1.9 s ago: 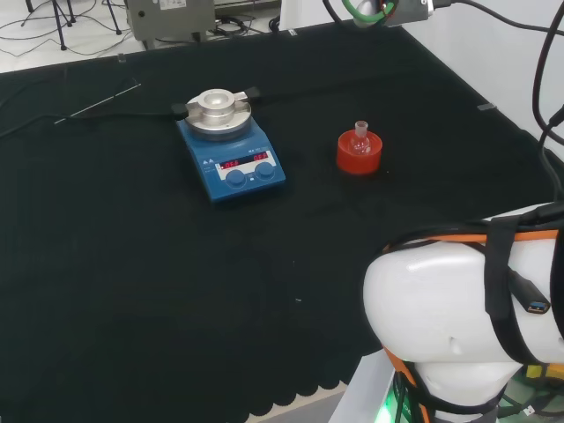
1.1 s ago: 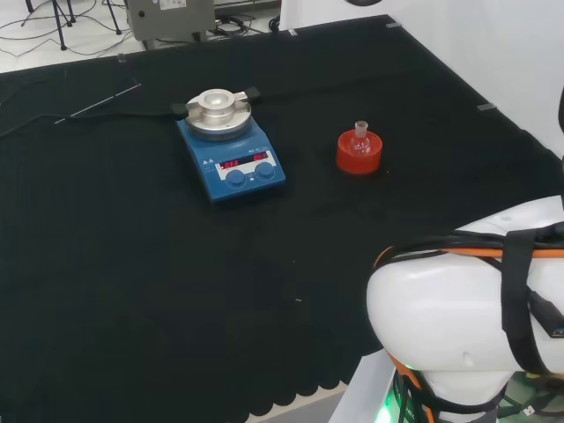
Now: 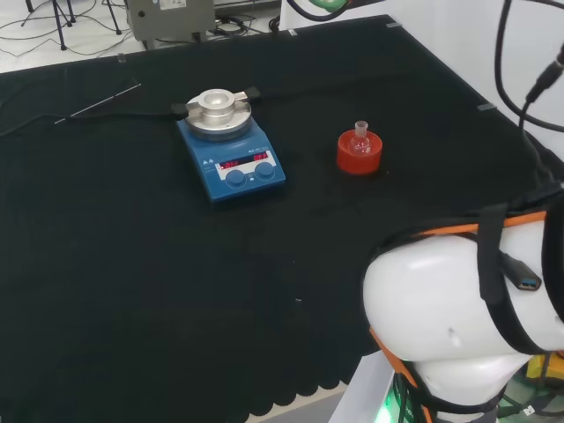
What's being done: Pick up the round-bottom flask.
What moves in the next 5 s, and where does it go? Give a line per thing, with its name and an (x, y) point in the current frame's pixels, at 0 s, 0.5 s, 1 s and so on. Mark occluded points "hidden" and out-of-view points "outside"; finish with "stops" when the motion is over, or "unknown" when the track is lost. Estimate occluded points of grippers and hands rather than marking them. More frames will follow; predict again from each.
robot's hand: outside outside outside (337, 5) (342, 36) (356, 50) (360, 64) (364, 92) (371, 101) (372, 112) (368, 113)

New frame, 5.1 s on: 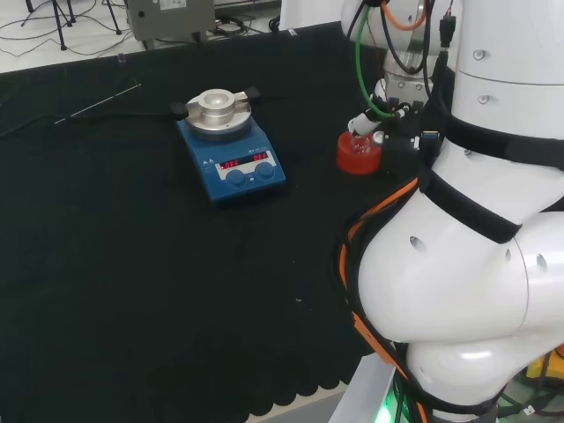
clear glass round-bottom flask: (360, 141) (360, 141) (360, 141) (360, 141) (360, 141) (360, 141) (360, 141) (360, 141) (358, 140) (357, 136) (354, 120)
robot's hand: (366, 115) (358, 120) (359, 123) (362, 125) (363, 127) (362, 128) (363, 130) (365, 128) (366, 131) (366, 128) (361, 114)

